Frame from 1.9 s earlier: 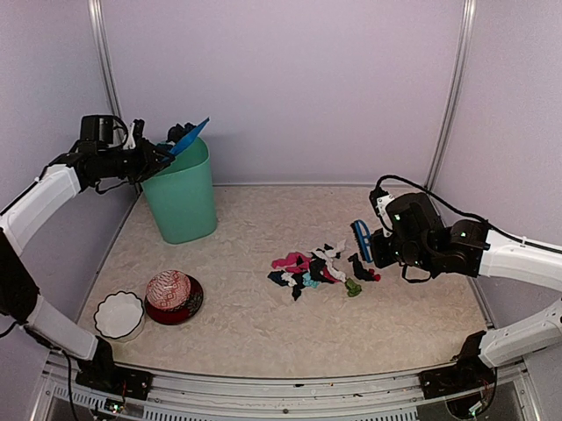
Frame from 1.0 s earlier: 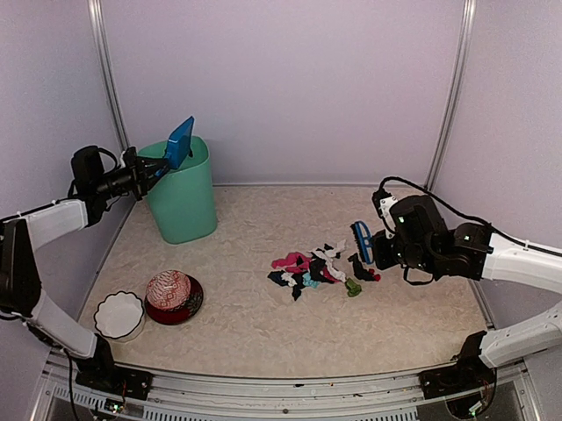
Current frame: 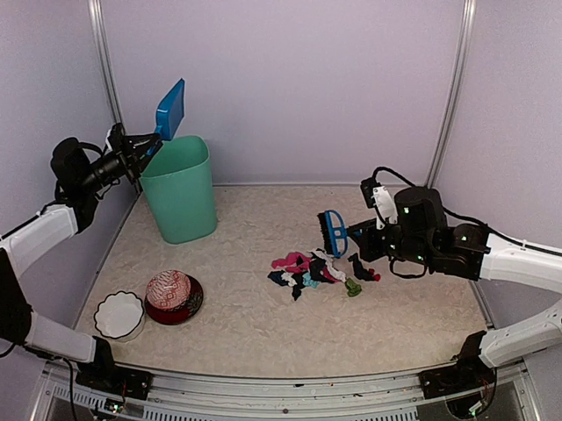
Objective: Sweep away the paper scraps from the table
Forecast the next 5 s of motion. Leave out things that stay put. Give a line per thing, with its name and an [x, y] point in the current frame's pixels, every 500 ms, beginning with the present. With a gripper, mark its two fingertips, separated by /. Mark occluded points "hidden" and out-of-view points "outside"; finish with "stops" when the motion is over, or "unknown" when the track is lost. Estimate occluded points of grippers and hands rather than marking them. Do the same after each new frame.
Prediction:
blue dustpan: [169, 112] [201, 110] [218, 147] [237, 200] [257, 254] [265, 289] [250, 284] [256, 296] [267, 315] [276, 318] [287, 311]
blue hand brush: [335, 233] [280, 246] [260, 258] [284, 260] [318, 258] [332, 251] [300, 278] [311, 280] [342, 234] [393, 206] [385, 237]
pile of multicoloured paper scraps: [307, 267] [307, 267] [307, 267] [319, 267] [334, 269] [342, 269] stops
green paper scrap: [353, 288] [353, 288] [353, 288] [359, 289] [367, 290] [371, 291] stops
red paper scrap: [375, 275] [375, 275] [375, 275] hidden hidden [387, 275] hidden [387, 275] stops
long black paper scrap: [360, 268] [360, 268] [360, 268] [367, 270] [375, 271] [382, 270] hidden [383, 268] stops
black paper scrap: [297, 289] [297, 289] [297, 289] hidden hidden [297, 292] [297, 292] [329, 290] [345, 289] stops
twisted black paper scrap: [319, 270] [319, 270] [319, 270] [332, 271] [350, 272] [361, 273] hidden [361, 273] stops
light blue paper scrap: [310, 281] [310, 281] [310, 281] [325, 282] [345, 284] [357, 286] stops
white paper scrap: [337, 274] [337, 274] [337, 274] [347, 272] [360, 270] [370, 270] hidden hidden [371, 270] stops
robot's left gripper: [160, 142]/[159, 137] [181, 134]/[182, 130] [199, 180]/[203, 179] [204, 227]/[209, 228] [228, 279]/[233, 282] [235, 314]/[241, 318] [217, 303]/[222, 305] [224, 319]/[230, 322] [238, 333]/[243, 337] [250, 332]/[255, 336] [260, 325]/[265, 329]
robot's right gripper: [350, 230]/[351, 230] [292, 242]/[293, 242] [268, 250]/[269, 251] [296, 262]/[297, 263] [342, 262]/[343, 263] [352, 240]/[353, 240] [304, 277]/[305, 277] [324, 271]/[325, 271] [347, 237]/[348, 237] [400, 204]/[401, 204] [388, 226]/[389, 226]

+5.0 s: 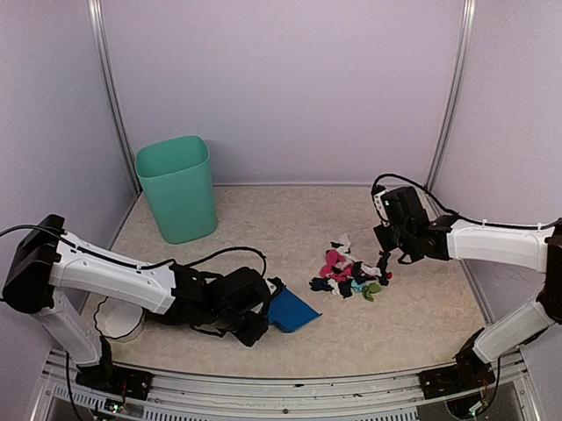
blue dustpan: [287, 311] [292, 308] [304, 299] stops
blue hand brush: [385, 237] [363, 246] [334, 261] [324, 270] [326, 272] [391, 243] [381, 267] [353, 272] [358, 267] [363, 262] [367, 257]
pile of multicoloured paper scraps: [342, 269] [342, 269] [328, 281] [322, 291] [317, 298] [315, 296] [315, 296] [315, 296] [314, 295] stops
green paper scrap: [371, 291] [371, 291] [371, 291] [371, 291] [371, 291] [371, 291] [369, 292] [362, 294] [358, 299] [354, 305] [350, 310]
long black paper scrap: [383, 268] [383, 268] [379, 270] [379, 270] [379, 270] [378, 268] [370, 269] [343, 275] [337, 277] [331, 279] [325, 280]
black paper scrap: [345, 289] [345, 289] [342, 298] [335, 313] [330, 326] [330, 326] [330, 326] [330, 326] [324, 328] [319, 329] [313, 331]
twisted black paper scrap: [361, 273] [361, 273] [355, 284] [354, 301] [354, 316] [354, 316] [354, 316] [354, 316] [352, 318] [350, 320] [348, 322]
light blue paper scrap: [357, 286] [357, 286] [357, 294] [355, 296] [353, 297] [353, 297] [353, 297] [352, 297] [348, 298] [343, 299] [339, 300]
white paper scrap: [371, 270] [371, 270] [364, 276] [351, 295] [340, 311] [340, 311] [340, 310] [340, 311] [335, 312] [330, 313] [326, 315]
robot's left gripper: [260, 325]/[265, 329] [263, 322]/[268, 326] [275, 314]/[280, 317] [276, 314]/[281, 318] stops
robot's right gripper: [389, 224]/[390, 223] [366, 243]/[367, 242] [340, 257]/[341, 257] [320, 277]/[321, 277] [331, 265]/[332, 264] [396, 239]/[397, 238] [392, 265]/[393, 264] [358, 273]/[359, 272] [339, 282]/[340, 281] [344, 277]/[345, 276] [372, 256]/[373, 255]

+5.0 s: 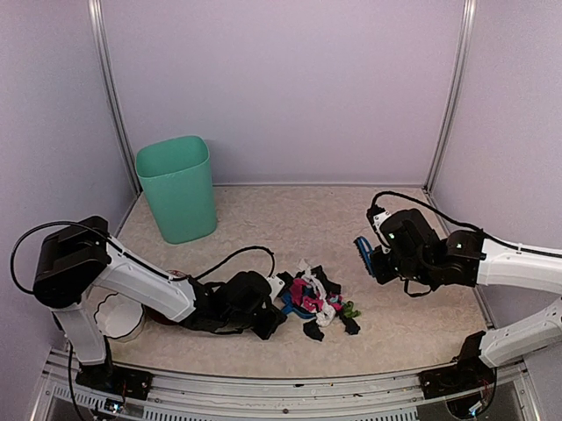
blue dustpan: [304, 298] [293, 273] [283, 248] [255, 197] [209, 157] [191, 145] [183, 141] [175, 130] [173, 115] [164, 119] [144, 139]
blue hand brush: [367, 257] [370, 259] [372, 261] [370, 261] [365, 261] [364, 261] [363, 263] [361, 260] [335, 237] [288, 215] [246, 218]
pile of multicoloured paper scraps: [313, 293] [303, 265] [293, 236] [264, 184] [217, 145] [192, 134] [183, 152] hidden hidden hidden hidden
long black paper scrap: [326, 281] [317, 252] [307, 223] [279, 169] [250, 225] [240, 228] stops
white paper scrap: [326, 315] [324, 310] [323, 304] stops
robot's left gripper: [280, 315]/[284, 318] [275, 300]/[280, 303] [262, 274]/[267, 277] [233, 221]/[238, 222] [193, 178]/[199, 178] [176, 165]/[179, 162] [169, 165]/[169, 160] [166, 153]/[164, 148] [162, 139]/[160, 134] [150, 154]/[151, 151] [130, 173]/[132, 172]
robot's right gripper: [375, 254]/[376, 254] [381, 260]/[383, 260] [382, 260]/[383, 259] [378, 258]/[379, 258] [374, 259]/[375, 258] [372, 258]/[373, 258] [372, 260]/[373, 259] [372, 258]/[373, 257] [355, 238]/[356, 237] [294, 208]/[295, 208] [257, 213]/[258, 213]

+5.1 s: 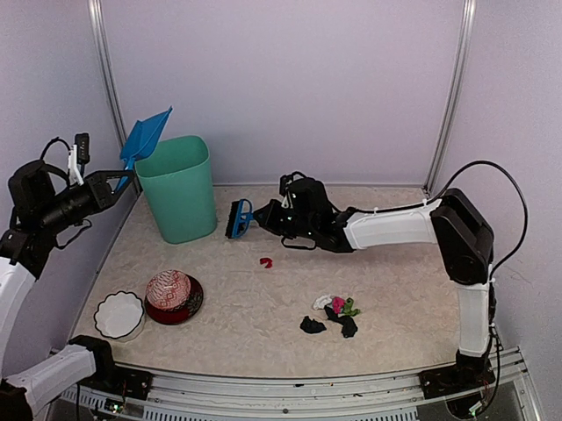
blue dustpan: [142, 141] [147, 161] [145, 162] [155, 166] [164, 162] [138, 126] [125, 137] [136, 148] [153, 153] [174, 152] [187, 143]
blue hand brush: [241, 218] [236, 225] [256, 237] [287, 261] [327, 265] [335, 241] [333, 246] [327, 259] [322, 273] [324, 276] [337, 261]
green waste bin: [177, 189] [177, 189] [177, 189] [177, 189] [177, 189] [177, 189] [177, 189] [177, 189] [179, 188] [193, 185] [195, 184]
red paper scrap: [266, 262] [266, 262] [266, 262] [283, 281] [295, 293] stops
long black paper scrap: [237, 227] hidden hidden hidden [323, 277] stops
robot's left gripper: [130, 175]/[132, 174] [133, 195]/[136, 195] [132, 197]/[135, 196] [140, 200]/[144, 199] [149, 193]/[153, 192] [130, 155]/[134, 153] [117, 160]/[122, 158] [123, 170]/[128, 168] [141, 170]/[145, 169] [163, 171]/[167, 170] [172, 164]/[177, 163]
robot's right gripper: [257, 214]/[257, 215] [250, 222]/[251, 223] [273, 235]/[273, 236] [305, 258]/[306, 259] [344, 258]/[345, 258] [356, 236]/[356, 236] [353, 242]/[354, 242] [345, 252]/[346, 252] [339, 268]/[340, 268] [341, 270]/[342, 270] [354, 255]/[355, 255]

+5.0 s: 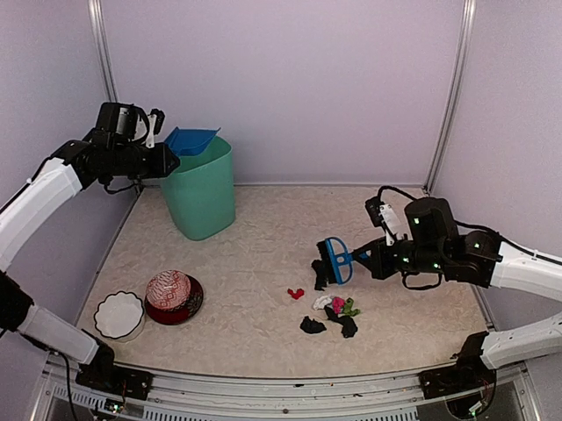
blue dustpan: [188, 143] [233, 173] [258, 222] [260, 227] [261, 230] [261, 235] [259, 237] [267, 249] [280, 296] [286, 324] [294, 334]
blue hand brush: [337, 261] [302, 285] [293, 280] [311, 258] [312, 299] [319, 320] [334, 286] [364, 296] [391, 288] [395, 284] [386, 285]
red paper scrap: [296, 294] hidden [300, 292] [314, 285] stops
black paper scrap: [313, 325] [313, 325] [313, 325] [313, 325] [313, 325] [314, 324] [322, 303] stops
pink paper scrap: [337, 304] [337, 304] [337, 304] [337, 304] [337, 304] hidden [359, 291] [356, 292] stops
white paper scrap: [322, 303] [322, 303] [322, 303] [322, 303] [322, 303] [322, 303] [326, 287] stops
robot's left gripper: [172, 164]/[177, 163] [207, 200]/[213, 202] [226, 249]/[232, 253] [229, 257]/[234, 261] [232, 256]/[237, 259] [231, 261]/[236, 264] [229, 262]/[234, 265] [236, 270]/[241, 273] [250, 315]/[254, 319] [253, 342]/[257, 346] [262, 348]/[266, 352]
robot's right gripper: [354, 255]/[355, 255] [317, 277]/[318, 277] [307, 271]/[308, 270] [329, 249]/[330, 249] [332, 281]/[332, 281] [332, 310]/[333, 309] [344, 272]/[345, 271] [375, 285]/[376, 285] [401, 276]/[403, 275] [403, 273]/[404, 272] [392, 273]/[394, 273]

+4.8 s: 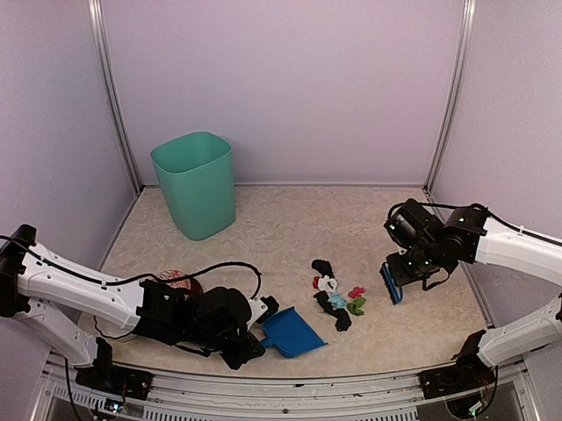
blue dustpan: [290, 333] [303, 335] [308, 334] [307, 331] [298, 319] [295, 311] stops
blue hand brush: [393, 282] [370, 292] [343, 303] [336, 294] [353, 253] [351, 246] [335, 265] [320, 287] [327, 290] [343, 286] [332, 286]
green paper scrap: [356, 306] [355, 307] [339, 320] [328, 323] [317, 311] [313, 303] [312, 299] [307, 303] [304, 307] stops
red paper scrap: [317, 282] [317, 282] [317, 282] [317, 282] [317, 282] [317, 282] hidden hidden hidden hidden [306, 299]
long black paper scrap: [323, 269] [323, 269] [323, 269] [323, 269] [323, 269] [323, 269] [317, 277] [307, 289] stops
black paper scrap: [323, 301] [323, 301] [316, 306] [310, 304] [301, 293] [297, 286] [294, 282] [291, 284] stops
twisted black paper scrap: [340, 318] [340, 318] [326, 329] [315, 331] [305, 319] [301, 310] [299, 305] [294, 307] [292, 310] stops
light blue paper scrap: [337, 301] [337, 301] [327, 310] [319, 312] [309, 301] [304, 292] [302, 288] [294, 294] [291, 299] stops
pink paper scrap: [356, 292] [350, 295] hidden [324, 304] [327, 307] [328, 307] [327, 305] [328, 310] stops
white paper scrap: [327, 284] [327, 284] [327, 284] [327, 284] [327, 284] [327, 284] [326, 290] [322, 303] [320, 307] stops
robot's left gripper: [258, 348]/[262, 352] [274, 348]/[278, 352] [278, 348]/[282, 352] [278, 345]/[282, 349] [268, 333]/[272, 336] [267, 326]/[272, 329] [267, 320]/[271, 323] [267, 320]/[271, 323] [268, 321]/[272, 324] [268, 323]/[273, 326] [269, 326]/[273, 329]
robot's right gripper: [397, 271]/[398, 271] [372, 281]/[373, 281] [345, 294]/[346, 294] [336, 292]/[337, 291] [358, 246]/[359, 245] [355, 238]/[356, 237] [341, 258]/[342, 257] [320, 285]/[321, 284] [331, 270]/[332, 270] [348, 276]/[349, 275] [338, 279]/[339, 278]

